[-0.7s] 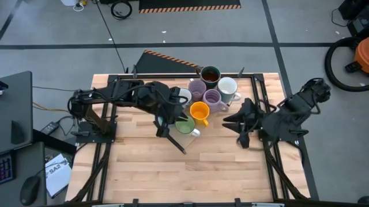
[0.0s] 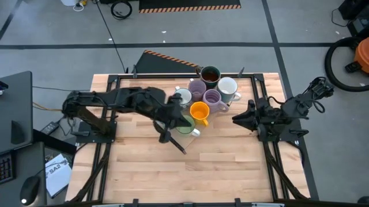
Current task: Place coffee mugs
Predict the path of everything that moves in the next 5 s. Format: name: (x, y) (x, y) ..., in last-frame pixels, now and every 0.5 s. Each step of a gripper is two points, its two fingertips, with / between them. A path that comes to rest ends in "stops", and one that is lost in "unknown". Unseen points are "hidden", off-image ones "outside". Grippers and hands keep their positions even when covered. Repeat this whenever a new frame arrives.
robot's left gripper: (191, 125)/(191, 125) (178, 117)/(178, 117) (164, 112)/(164, 112) (151, 108)/(151, 108) (143, 109)/(143, 109) (137, 108)/(137, 108) (132, 107)/(132, 107) (133, 107)/(133, 107) (132, 107)/(132, 107) (133, 108)/(133, 108) (135, 109)/(135, 109)
robot's right gripper: (232, 121)/(231, 118) (239, 117)/(238, 115) (244, 114)/(243, 112) (246, 113)/(245, 111) (243, 116)/(241, 114) (242, 116)/(240, 115) (245, 111)/(243, 110) (243, 98)/(243, 97) (236, 105)/(235, 103) (239, 110)/(238, 108) (237, 115)/(236, 112)

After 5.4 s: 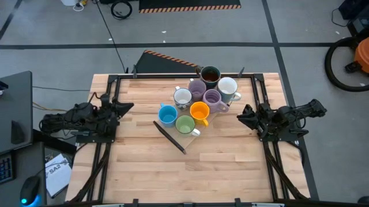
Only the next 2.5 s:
robot's left gripper: (134, 104)/(134, 104) (143, 115)/(144, 115) stops

